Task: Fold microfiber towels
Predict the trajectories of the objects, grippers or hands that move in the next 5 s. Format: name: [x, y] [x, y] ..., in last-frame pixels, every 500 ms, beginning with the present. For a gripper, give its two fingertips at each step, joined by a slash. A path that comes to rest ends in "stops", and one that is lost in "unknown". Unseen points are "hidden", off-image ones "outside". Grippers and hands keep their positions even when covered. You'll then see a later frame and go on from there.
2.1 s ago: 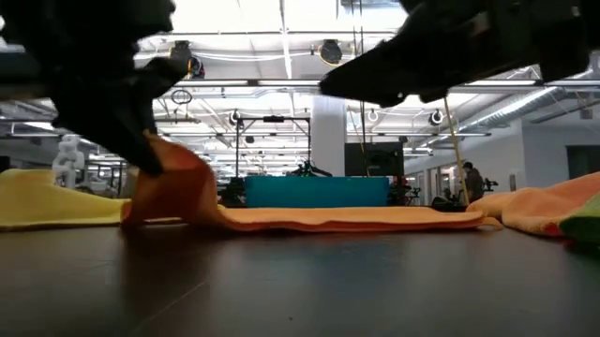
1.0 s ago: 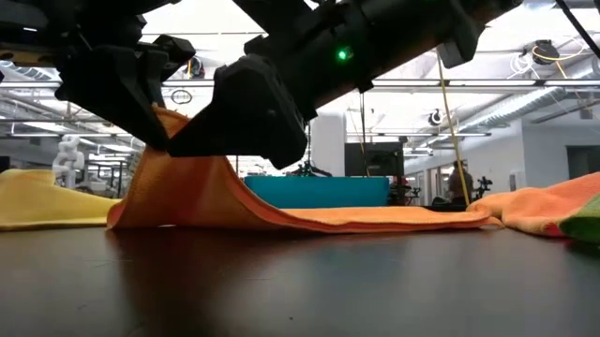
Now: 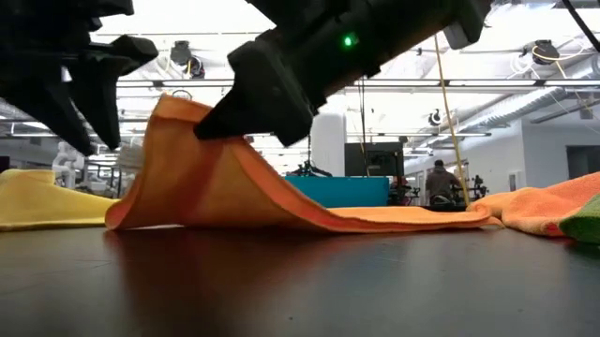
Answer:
orange microfiber towel: [258, 184] [259, 183] [264, 173] [267, 169] [262, 166] [264, 160] [282, 155] [274, 134] [259, 109] [217, 84] [227, 117]
left gripper: [90, 154]/[114, 149] [86, 196]/[132, 170] [123, 207]/[149, 169] [142, 204]/[148, 179] [130, 190]/[132, 178] [132, 150]/[135, 140] [170, 79]/[172, 69] outside outside outside outside
right gripper: [197, 136]/[200, 127] [209, 128]/[212, 120] [216, 107]/[219, 100] [217, 98]/[221, 91] [221, 99]/[223, 90] [232, 97]/[232, 88] [253, 93]/[254, 84] outside outside outside outside

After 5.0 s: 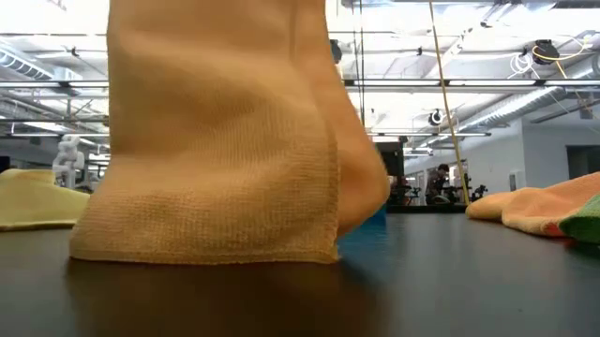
orange microfiber towel: [227, 117] [305, 94] [285, 95] [307, 120] [296, 135] [300, 176] [297, 193] [295, 197] [305, 204] [321, 212] [322, 210]
left gripper: outside outside outside [125, 41]/[134, 31] [161, 39]/[169, 30] [210, 123]/[214, 116] [225, 157]/[229, 150] [234, 160]/[239, 154] [241, 159]/[246, 153] [244, 155]/[250, 149] [232, 145]/[241, 140]
right gripper: outside outside outside [384, 44]/[385, 34] [351, 59]/[355, 52] [340, 128]/[343, 122] [332, 161]/[336, 156] [335, 176]/[339, 170] [346, 191]/[350, 185] [357, 202]/[361, 196] [344, 173]/[349, 167]

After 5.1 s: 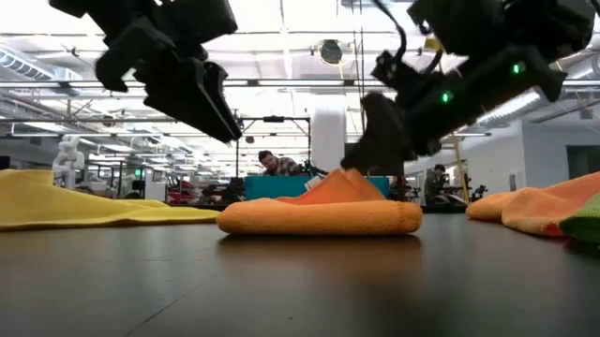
left gripper: [229, 142]/[239, 138] [242, 121]/[248, 115] [245, 113]/[250, 108] [244, 109]/[249, 103] [239, 115]/[250, 107] [251, 133]/[257, 124] [253, 142]/[260, 132] [253, 142]/[259, 134] [252, 134]/[259, 129] [267, 132]/[274, 125] [265, 156]/[279, 143]
right gripper: [341, 166]/[346, 160] [338, 150]/[337, 143] [326, 153]/[325, 146] [320, 143]/[318, 137] [311, 134]/[310, 128] [311, 142]/[310, 136] [314, 149]/[312, 143] [316, 151]/[313, 144] [321, 156]/[314, 146] [317, 149]/[312, 139] [315, 145]/[311, 134]

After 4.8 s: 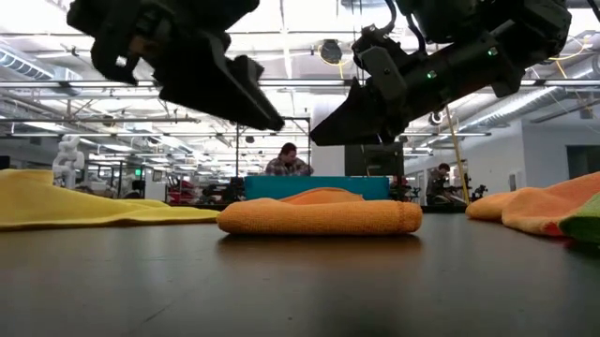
orange microfiber towel: [321, 213] [321, 213] [321, 213] [321, 213] [321, 214] [321, 215] [319, 214] [305, 205] [291, 197] stops
left gripper: [277, 131]/[283, 124] [248, 193]/[272, 173] [229, 231]/[262, 203] [228, 234]/[257, 207] [233, 239]/[260, 209] [242, 239]/[266, 210] [247, 231]/[262, 203] [256, 191]/[271, 170] [265, 152]/[280, 138] [281, 166]/[291, 148] [296, 181]/[302, 158]
right gripper: [315, 144]/[310, 134] [316, 145]/[311, 134] [332, 156]/[322, 147] [367, 186]/[345, 179] [377, 229]/[352, 207] [375, 235]/[358, 218] [366, 228]/[358, 218] [337, 197]/[332, 188] [308, 166]/[307, 158] [306, 163]/[304, 156] [303, 161]/[302, 154]

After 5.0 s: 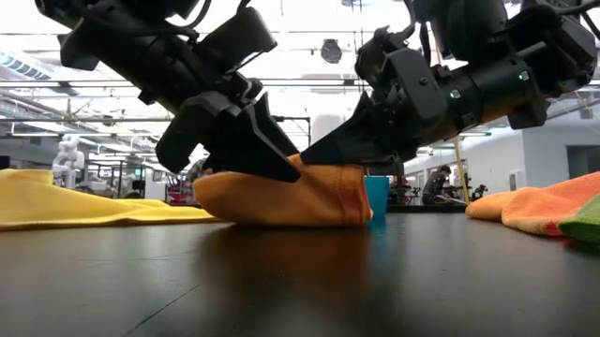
orange microfiber towel: [288, 194] [286, 191] [274, 190] [269, 177] [269, 169] [272, 165] [275, 158] [286, 134] [311, 107] [323, 128] [327, 147]
left gripper: [296, 181]/[302, 158] [300, 181]/[297, 165] [285, 178]/[283, 167] [276, 153]/[276, 143] [276, 139]/[276, 130] [281, 132]/[281, 124] [279, 117]/[279, 109] [275, 84]/[275, 76] [285, 75]/[285, 69] [295, 108]/[295, 103] [299, 133]/[299, 128]
right gripper: [303, 161]/[302, 154] [300, 156]/[300, 150] [309, 169]/[307, 162] [323, 166]/[323, 149] [322, 187]/[330, 164] [313, 215]/[329, 192] [314, 199]/[323, 189] [325, 151]/[331, 145] [341, 99]/[345, 94] [349, 115]/[353, 110] [353, 133]/[356, 128]

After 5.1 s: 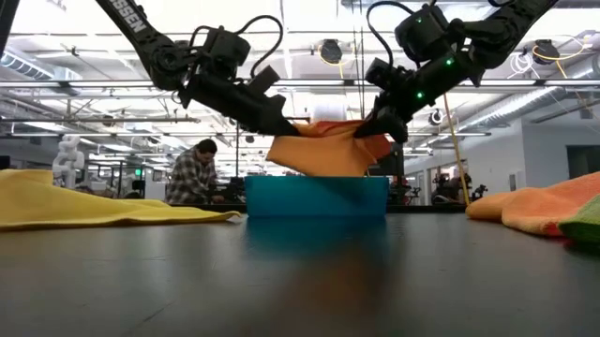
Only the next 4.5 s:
orange microfiber towel: [327, 150] [326, 158] [334, 166] [335, 166] [333, 164] [333, 164] [333, 165] [328, 161] [327, 157] [323, 163]
left gripper: [299, 137]/[299, 132] [294, 146]/[295, 141] [298, 152]/[299, 148] [313, 139]/[311, 124] [321, 157]/[318, 133] [322, 166]/[319, 141] [318, 162]/[317, 146] [307, 140]/[307, 133] [294, 137]/[296, 132] [286, 146]/[289, 141]
right gripper: [353, 137]/[356, 131] [351, 142]/[354, 136] [351, 154]/[355, 147] [349, 152]/[352, 145] [346, 148]/[349, 141] [346, 148]/[349, 141] [346, 150]/[350, 143] [349, 149]/[353, 142] [347, 136]/[350, 131] [343, 144]/[347, 137]

